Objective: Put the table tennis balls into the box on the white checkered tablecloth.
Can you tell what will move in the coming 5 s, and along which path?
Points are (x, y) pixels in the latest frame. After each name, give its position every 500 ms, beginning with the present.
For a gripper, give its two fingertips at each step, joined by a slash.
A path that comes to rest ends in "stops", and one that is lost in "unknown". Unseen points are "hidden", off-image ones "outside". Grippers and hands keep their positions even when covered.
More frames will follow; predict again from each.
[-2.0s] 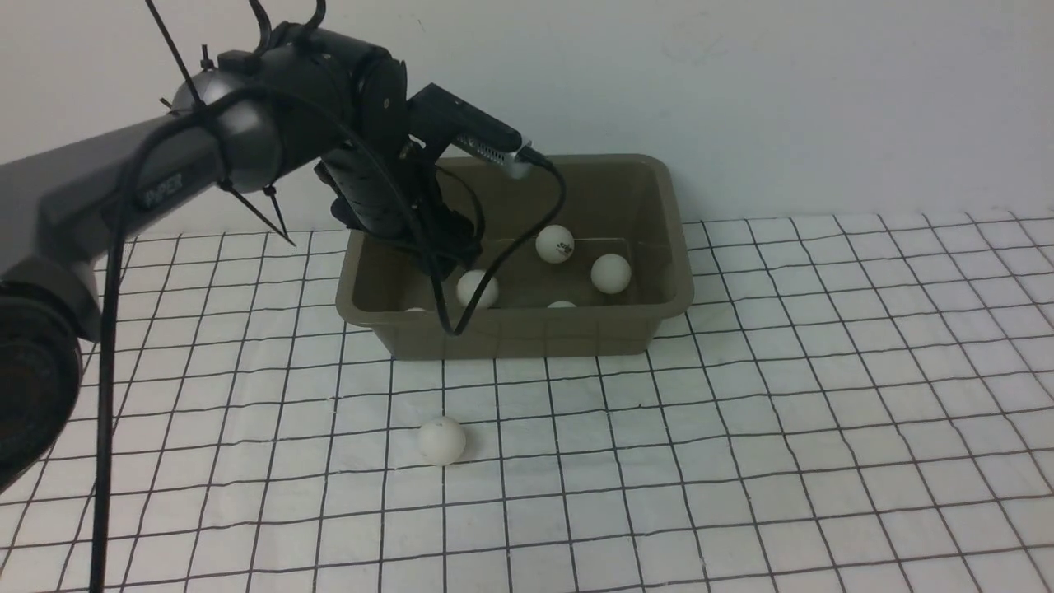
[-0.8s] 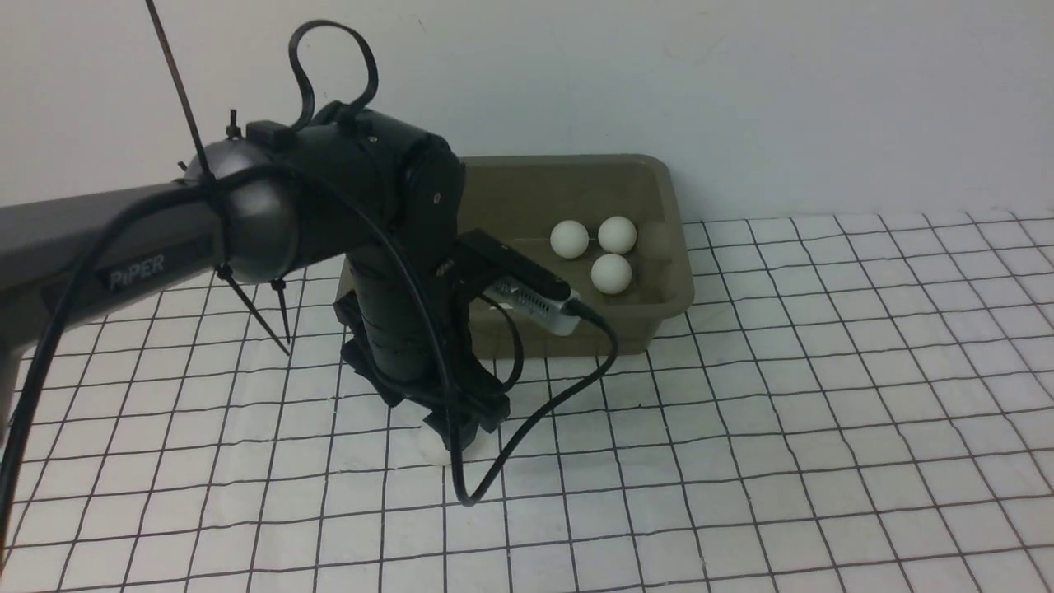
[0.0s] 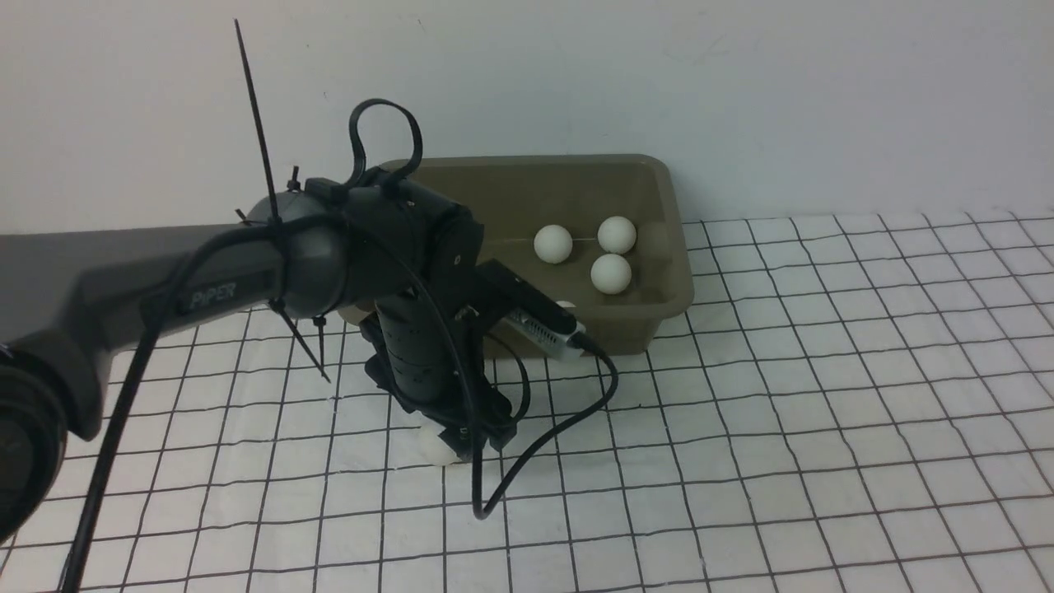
white table tennis ball: (441, 440) hidden (400, 460) (420, 329) (435, 227) (427, 244) (423, 277) (422, 261) (422, 241) stops
robot's left gripper: (427, 408)/(473, 450) (431, 428)/(472, 465) (399, 448)/(429, 478) (400, 284)/(437, 314) (441, 205)/(476, 233) (422, 226)/(456, 249) (430, 253)/(464, 275) (408, 208)/(449, 234) (319, 54)/(319, 54) (147, 131)/(147, 131) (10, 112)/(10, 112)

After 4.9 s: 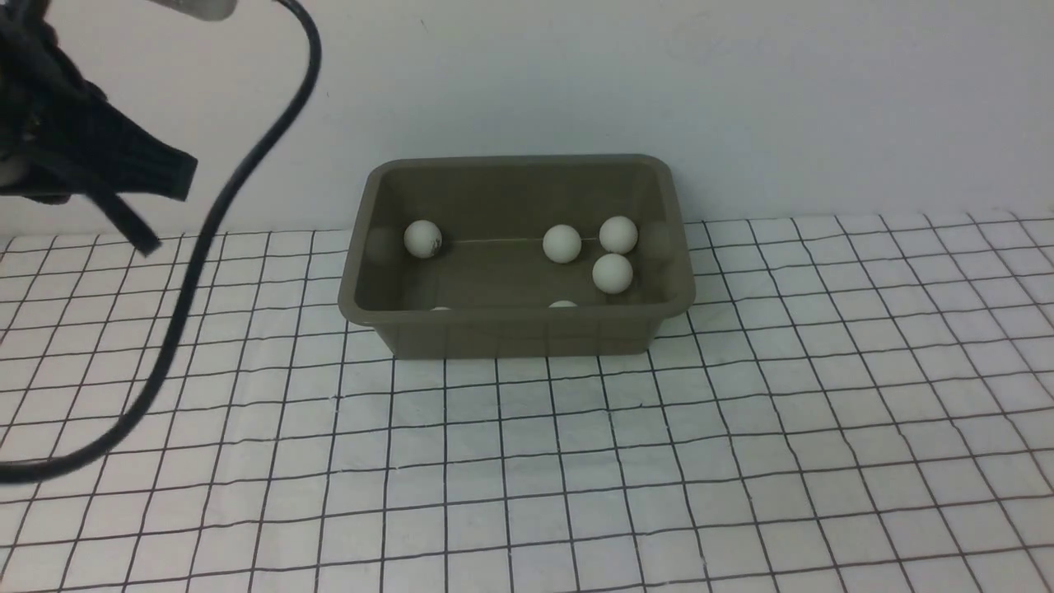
robot's left gripper: (50, 127)/(50, 127) outside outside outside outside outside outside stops

